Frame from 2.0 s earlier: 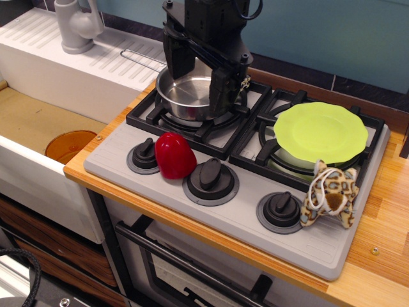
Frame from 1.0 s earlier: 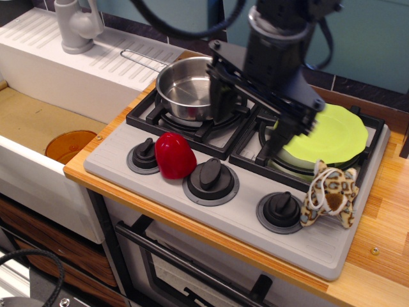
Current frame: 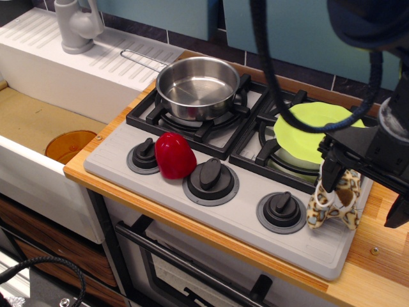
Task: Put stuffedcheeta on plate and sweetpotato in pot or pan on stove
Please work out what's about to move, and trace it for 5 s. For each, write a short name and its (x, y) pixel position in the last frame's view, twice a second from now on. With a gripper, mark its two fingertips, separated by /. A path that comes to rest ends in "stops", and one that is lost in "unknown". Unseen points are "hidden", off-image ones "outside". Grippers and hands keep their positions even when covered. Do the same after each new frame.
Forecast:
stuffed cheetah toy: (334, 198) (333, 198) (334, 202) (332, 202) (319, 182) (300, 130) (279, 89) (296, 90) (313, 91) (302, 106) (292, 120)
black robot gripper: (328, 191)/(390, 226) (313, 186)/(367, 221) (311, 196)/(359, 226) (316, 198)/(356, 225) (305, 177)/(344, 203) (286, 124)/(323, 147) (266, 82)/(298, 103) (283, 85)/(316, 105) (300, 88)/(334, 107) (291, 86)/(330, 112) (283, 84)/(327, 116)

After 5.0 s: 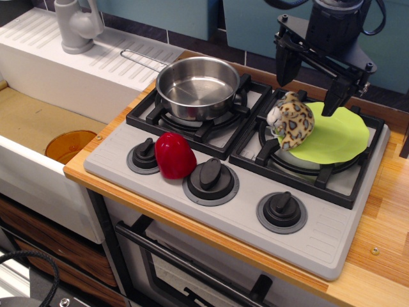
red toy sweet potato: (174, 156) (174, 156) (174, 156) (174, 156) (174, 156) (174, 156) (174, 156) (174, 156) (181, 149) stops
black robot gripper: (283, 84)/(327, 116) (251, 77)/(290, 109) (183, 70)/(215, 100) (166, 71)/(201, 105) (142, 73)/(178, 111) (127, 103)/(164, 139) (131, 125)/(168, 160) (140, 125)/(176, 159) (145, 128)/(180, 161) (151, 136)/(187, 168) (159, 143)/(194, 173)

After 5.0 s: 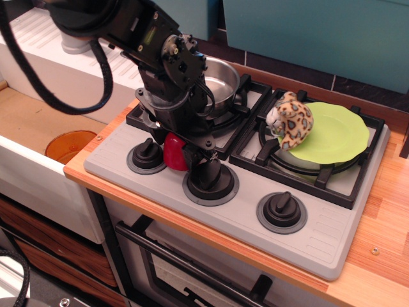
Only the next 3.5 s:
red toy sweet potato: (181, 149) (177, 152) (168, 116) (183, 60) (198, 43) (184, 84) stops
black robot gripper: (159, 143)/(194, 173) (157, 145)/(188, 171) (149, 109)/(180, 136) (164, 54)/(195, 80) (180, 37)/(209, 61) (180, 34)/(214, 65) (193, 55)/(234, 90) (227, 79)/(273, 117)

